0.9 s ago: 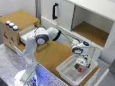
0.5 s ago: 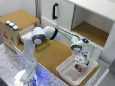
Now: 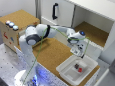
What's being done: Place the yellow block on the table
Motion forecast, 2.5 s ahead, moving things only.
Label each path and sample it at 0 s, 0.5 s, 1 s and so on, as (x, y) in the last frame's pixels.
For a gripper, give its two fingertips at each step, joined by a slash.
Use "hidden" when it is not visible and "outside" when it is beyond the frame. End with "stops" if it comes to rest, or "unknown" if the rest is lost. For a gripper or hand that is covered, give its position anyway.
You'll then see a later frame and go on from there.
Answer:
yellow block: (73, 53) (66, 50) (64, 52) (62, 54) stops
gripper: (76, 52)/(73, 51) (68, 49)/(66, 48) (66, 51)/(64, 49) (65, 51)/(63, 50) (68, 51)/(62, 47) (67, 49)/(61, 46)

